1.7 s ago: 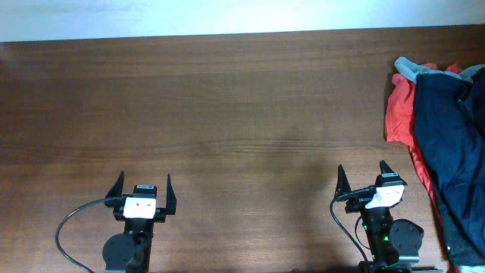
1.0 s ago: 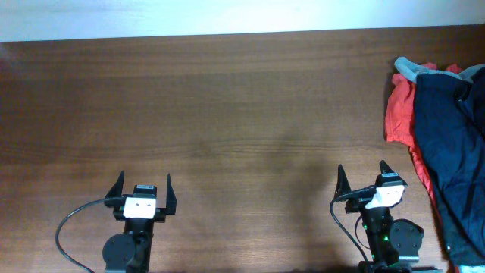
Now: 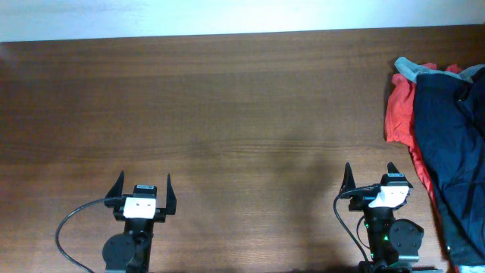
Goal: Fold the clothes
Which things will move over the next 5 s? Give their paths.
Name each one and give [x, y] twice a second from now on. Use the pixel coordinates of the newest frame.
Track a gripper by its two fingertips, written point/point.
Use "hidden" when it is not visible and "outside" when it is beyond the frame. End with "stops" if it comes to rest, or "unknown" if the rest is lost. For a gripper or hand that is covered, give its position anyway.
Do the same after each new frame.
robot's right gripper: [348, 164]/[388, 164] [341, 166]/[379, 162] [386, 132]/[435, 140] [409, 64]/[454, 75] [416, 70]/[438, 73] [407, 80]/[426, 82] [417, 78]/[438, 81] [410, 86]/[426, 88] [425, 76]/[430, 76] [419, 75]/[433, 77] [414, 80]/[431, 82]

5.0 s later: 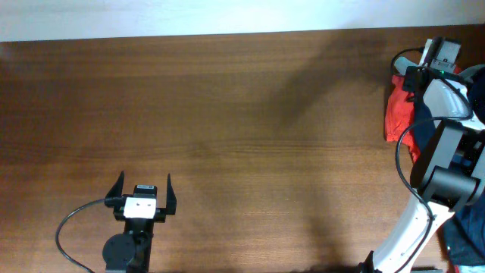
navy blue shorts: [456, 155] [456, 155] [456, 155] [408, 150] [360, 145] [312, 140] [294, 142] [275, 144] stops
robot's right gripper: [414, 80]/[431, 82] [412, 83]/[427, 85] [420, 83]/[420, 83] [434, 71]/[434, 71] [399, 48]/[399, 48] [230, 57]/[230, 57] [172, 109]/[193, 88] [305, 85]/[336, 80] [365, 113]/[378, 116] [355, 134]/[357, 135] [359, 107]/[359, 107]

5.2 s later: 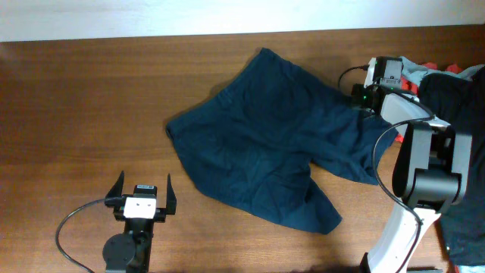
navy blue shorts: [274, 142] [274, 142] [274, 142] [275, 140] [276, 133] [279, 124] stops
robot's left gripper: [123, 173]/[165, 175] [123, 173]/[166, 175] [123, 173]/[165, 175] [123, 173]/[165, 175] [123, 173]/[165, 175] [123, 173]/[165, 175] [123, 173]/[165, 175] [123, 173]/[165, 175] [127, 166]/[171, 171] [135, 115]/[176, 130] [168, 107]/[184, 114]
robot's right gripper: [362, 94]/[363, 94] [362, 82]/[362, 82] [301, 99]/[301, 99] [298, 141]/[298, 141] [304, 138]/[305, 138] [318, 93]/[319, 93] [280, 91]/[281, 90] [328, 91]/[362, 97] [355, 97]/[389, 108] stops

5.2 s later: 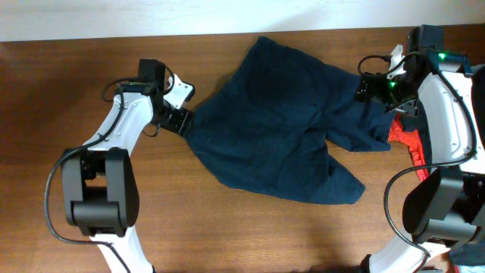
navy blue shorts: [279, 124] [279, 124] [268, 126] [227, 130] stops
robot's left gripper: [172, 119]/[193, 127] [179, 122]/[199, 130] [171, 125]/[171, 125] [132, 142]/[132, 142] [130, 140]/[135, 135] [135, 101]/[154, 95] [157, 87]/[177, 91] [164, 104]/[181, 106] [159, 86]/[185, 86] [186, 67]/[211, 72] [187, 68]/[212, 72]
robot's right gripper: [355, 98]/[390, 108] [355, 98]/[390, 108] [355, 98]/[390, 108] [355, 98]/[390, 108] [355, 98]/[390, 108] [355, 98]/[390, 108] [355, 98]/[390, 108] [355, 98]/[390, 108] [355, 98]/[390, 108] [352, 92]/[386, 102] [338, 90]/[358, 100]

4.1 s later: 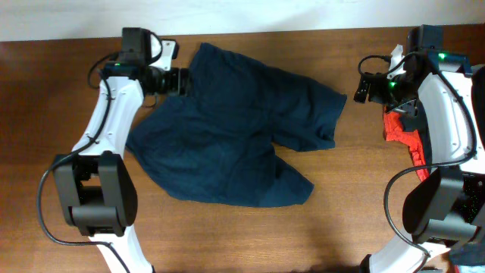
navy blue shorts: [227, 130] [227, 130] [227, 130] [227, 130] [227, 130] [228, 133] [234, 149] [239, 164] [239, 164] [239, 164] [238, 153]
robot's left gripper: [166, 81]/[192, 83] [187, 71]/[212, 76] [187, 68]/[212, 72] [188, 55]/[213, 60] [192, 48]/[213, 53] [193, 65]/[207, 68] [189, 96]/[198, 97] [179, 74]/[201, 78] [182, 81]/[203, 84] [190, 86]/[197, 87] [194, 86]/[194, 86]
robot's right gripper: [355, 98]/[390, 108] [350, 90]/[382, 101] [335, 91]/[353, 102] [326, 93]/[338, 101] [316, 95]/[329, 103] [317, 96]/[330, 104] [317, 102]/[330, 110] [319, 105]/[335, 114] [319, 107]/[335, 116] [319, 107]/[335, 116] [327, 110]/[327, 110]

